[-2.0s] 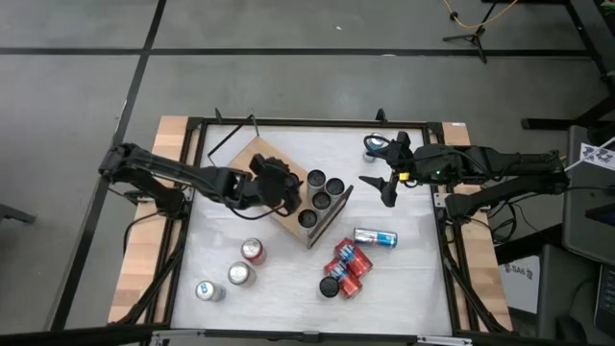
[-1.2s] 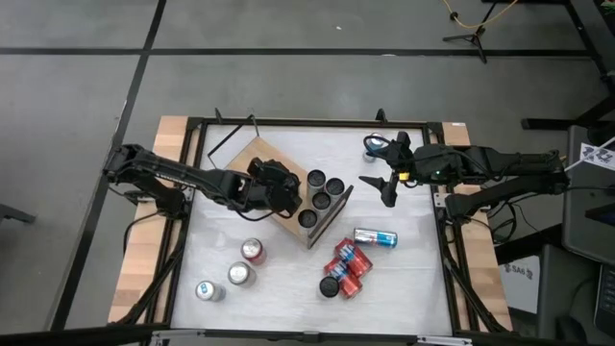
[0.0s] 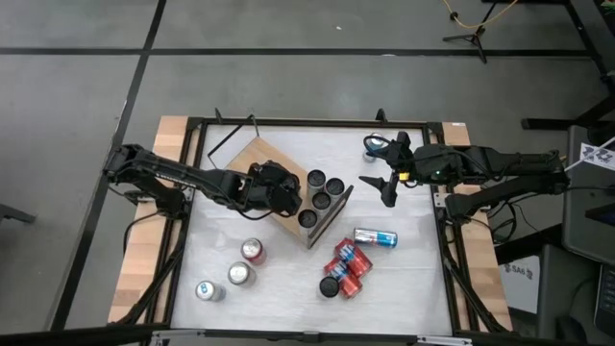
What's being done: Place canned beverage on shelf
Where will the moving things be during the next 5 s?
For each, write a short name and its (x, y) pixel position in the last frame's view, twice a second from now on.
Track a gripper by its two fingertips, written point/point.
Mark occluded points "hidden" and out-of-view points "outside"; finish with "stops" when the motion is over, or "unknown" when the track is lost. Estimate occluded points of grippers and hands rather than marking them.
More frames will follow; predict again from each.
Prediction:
robot's left gripper: (285, 175)/(300, 187) (286, 176)/(298, 187) (288, 180)/(298, 193) (290, 185)/(297, 199) (295, 188)/(300, 203) (298, 188)/(301, 203) (298, 188)/(301, 203) (297, 186)/(301, 204) (297, 185)/(302, 205) (301, 184)/(305, 204) (298, 175)/(304, 195)

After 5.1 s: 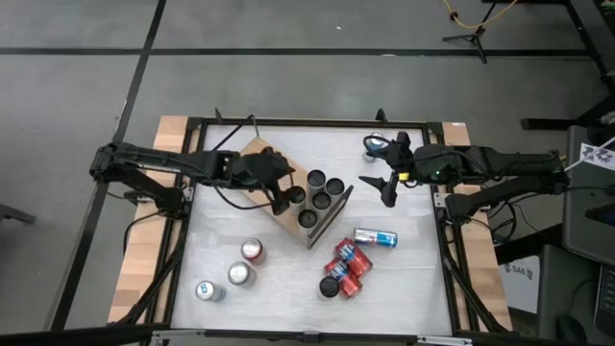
robot's left gripper: (296, 171)/(302, 192) (281, 184)/(287, 205) (281, 189)/(293, 206) (288, 186)/(301, 203) (291, 180)/(305, 196) (294, 184)/(307, 200) (295, 186)/(306, 199) (296, 185)/(305, 197) (302, 182)/(310, 195) stops

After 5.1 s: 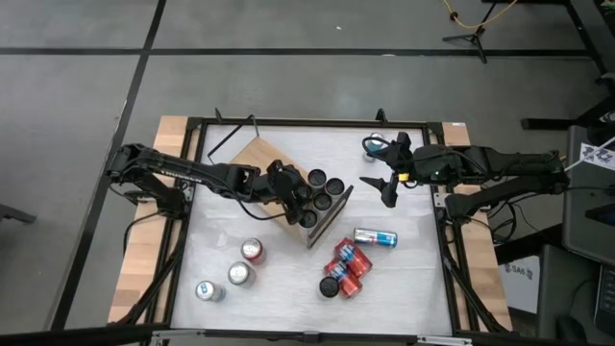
robot's left gripper: (304, 183)/(310, 197) (304, 183)/(310, 197) (303, 182)/(311, 199) (303, 181)/(311, 199) (296, 173)/(304, 192) (275, 188)/(283, 206) (278, 186)/(287, 203) (282, 178)/(293, 195) (279, 181)/(289, 198) (279, 191)/(288, 209) (280, 192)/(288, 211)
robot's right gripper: (360, 177)/(367, 156) (360, 177)/(367, 156) (360, 177)/(367, 156) (360, 177)/(367, 156) (360, 177)/(367, 156) (360, 177)/(367, 156) (360, 177)/(367, 156) (360, 177)/(367, 156) (357, 193)/(360, 171) (338, 225)/(335, 206) (335, 259)/(333, 236)

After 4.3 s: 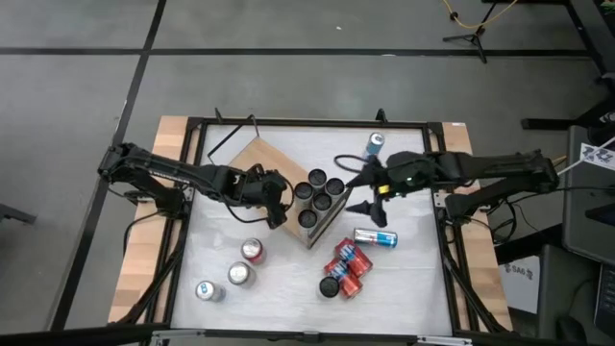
robot's left gripper: (279, 187)/(288, 205) (279, 190)/(288, 209) (280, 198)/(287, 218) (285, 204)/(292, 224) (284, 208)/(291, 229) (284, 208)/(291, 229) (284, 208)/(291, 229) (284, 208)/(291, 229) (284, 208)/(291, 229) (284, 208)/(291, 229) (289, 216)/(294, 238)
robot's right gripper: (345, 210)/(345, 188) (337, 250)/(332, 228) (332, 281)/(331, 256) (331, 308)/(330, 281) (327, 302)/(329, 276) (326, 302)/(328, 276) stops

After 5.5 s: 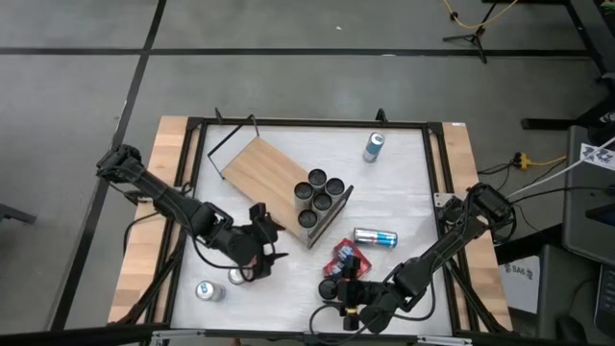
silver can with black top: (328, 290) (321, 288) (310, 284) (297, 276) (290, 262) (288, 256) (287, 255) (287, 255) (284, 249) (278, 225) (272, 200)
robot's left gripper: (286, 230)/(288, 253) (284, 236)/(285, 260) (281, 246)/(280, 270) (281, 255)/(280, 279) (286, 254)/(286, 279) (292, 247)/(294, 271) (294, 248)/(295, 267) (294, 248)/(295, 267) (293, 245)/(295, 264) (278, 204)/(283, 222) (275, 193)/(281, 208)
robot's right gripper: (323, 300)/(325, 280) (318, 295)/(320, 276) (306, 295)/(305, 276) (293, 286)/(289, 266) (286, 272)/(281, 250) (285, 269)/(280, 248) (285, 269)/(280, 248) (285, 269)/(280, 248) (294, 272)/(285, 239) (335, 245)/(327, 210) (350, 231)/(345, 199)

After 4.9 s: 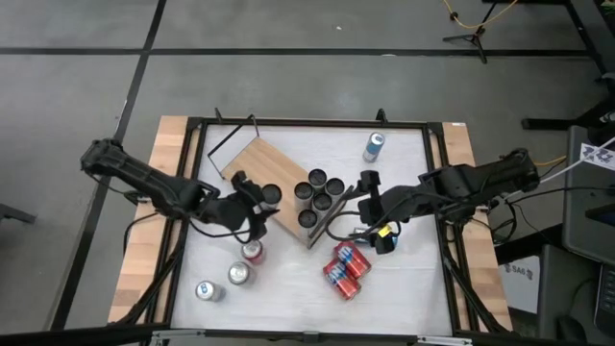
robot's left gripper: (272, 192)/(278, 208) (282, 193)/(288, 207) (287, 199)/(293, 213) (287, 198)/(294, 212) (287, 198)/(293, 213) (287, 198)/(293, 213) (287, 197)/(293, 213) (286, 197)/(294, 213) (286, 196)/(294, 214) (287, 194)/(295, 212) (285, 189)/(293, 208)
robot's right gripper: (349, 234)/(343, 201) (362, 210)/(364, 178) (362, 203)/(368, 173) stops

